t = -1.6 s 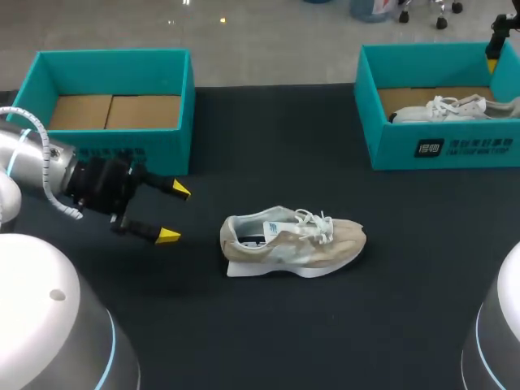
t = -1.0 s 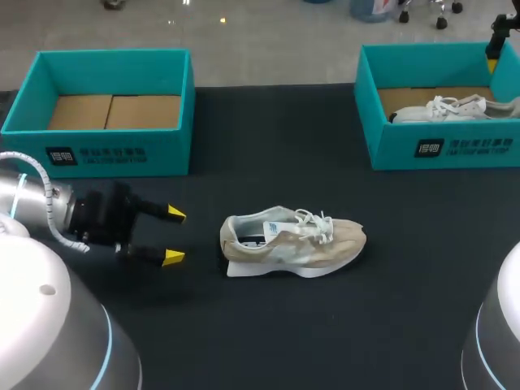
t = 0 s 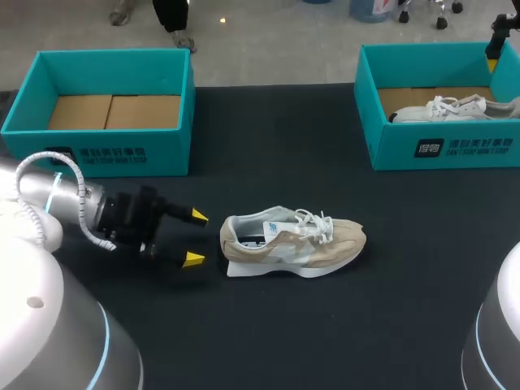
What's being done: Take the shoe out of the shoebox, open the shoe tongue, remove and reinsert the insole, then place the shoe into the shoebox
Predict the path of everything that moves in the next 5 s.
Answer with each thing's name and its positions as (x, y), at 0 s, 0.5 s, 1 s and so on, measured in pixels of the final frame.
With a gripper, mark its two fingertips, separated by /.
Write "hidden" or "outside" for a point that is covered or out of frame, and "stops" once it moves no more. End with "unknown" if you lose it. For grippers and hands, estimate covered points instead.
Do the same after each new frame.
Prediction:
robot's left gripper: (205, 226)/(201, 259) (217, 221)/(217, 253) (227, 225)/(227, 256) (235, 229)/(234, 261) (239, 230)/(238, 261) stops
robot's right gripper: (492, 71)/outside (492, 71)/outside (492, 71)/outside (492, 71)/outside (492, 71)/outside (492, 71)/outside (492, 71)/outside (485, 62)/outside (443, 81)/(488, 84) (421, 100)/(469, 102) (418, 101)/(466, 102)

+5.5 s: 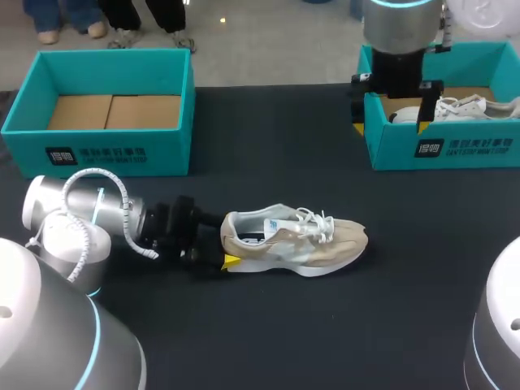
robot's right gripper: (367, 131)/(416, 129) (325, 164)/(376, 161) (315, 172)/(366, 169) (301, 171)/(351, 165) (268, 195)/(315, 185) (255, 213)/(300, 201) (256, 211)/(299, 197) (261, 226)/(301, 209) (260, 235)/(298, 216) (268, 240)/(304, 221) (283, 228)/(304, 219)

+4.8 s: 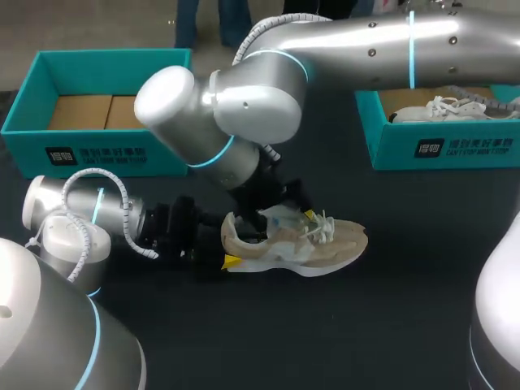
robot's right gripper: (276, 234)/(309, 218) (288, 224)/(300, 219) (291, 219)/(305, 215) (286, 217)/(301, 214) (285, 214)/(287, 214) (313, 216)/(314, 216) (326, 215)/(327, 215) (336, 224)/(339, 224) (334, 225)/(353, 227) (319, 206)/(363, 212) (305, 188)/(351, 192)

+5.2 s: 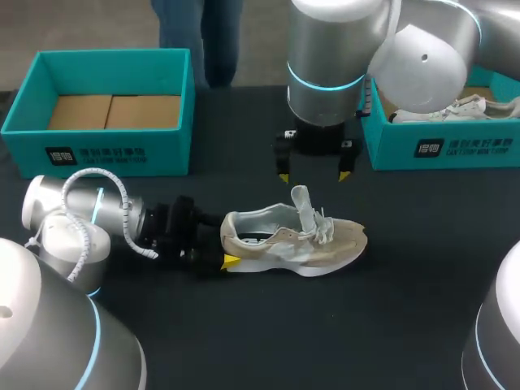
robot's right gripper: (292, 180)/(339, 179) (275, 185)/(316, 165) (259, 190)/(291, 159) (258, 200)/(268, 168) (263, 187)/(263, 184) (261, 212)/(261, 212) (261, 224)/(261, 224) (263, 221)/(263, 221) (275, 226)/(275, 226) (279, 235)/(279, 235) (278, 239)/(277, 234)

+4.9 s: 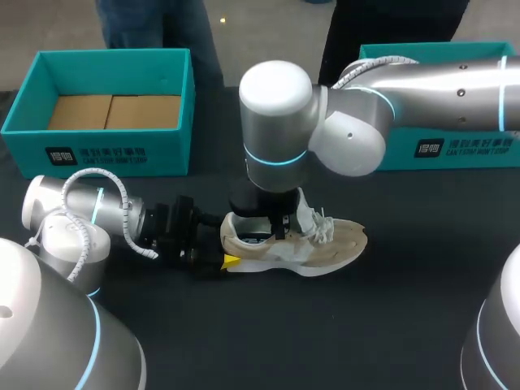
black insole with white logo: (294, 245) (294, 245) (294, 245) (294, 244) (293, 242) (290, 238) (287, 233) (279, 230) (269, 227) (266, 227) (264, 228)
robot's right gripper: (278, 236)/(277, 234) (278, 245)/(278, 236) (282, 243)/(282, 242) (282, 242)/(282, 242) (285, 234)/(285, 233) (295, 226)/(295, 226) (285, 220)/(285, 220) (271, 213)/(271, 213) (259, 214)/(258, 214) (259, 217)/(257, 209) (260, 223)/(256, 215)

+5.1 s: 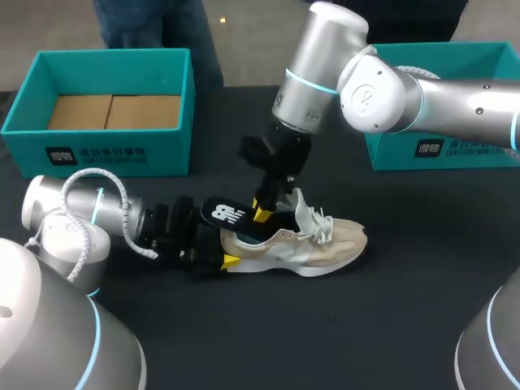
black insole with white logo: (264, 228) (255, 212) (249, 185) (244, 162) (244, 156) (252, 132) (260, 109) (272, 107) (309, 103) (331, 105) (348, 107)
robot's right gripper: (258, 222)/(256, 217) (252, 207)/(252, 206) (245, 171)/(245, 170) (242, 156)/(242, 156) (237, 143)/(237, 142) (240, 115)/(240, 115) (258, 89)/(258, 89) (263, 95)/(263, 95) (303, 87)/(304, 87) (337, 86)/(337, 86) (357, 89)/(357, 89)

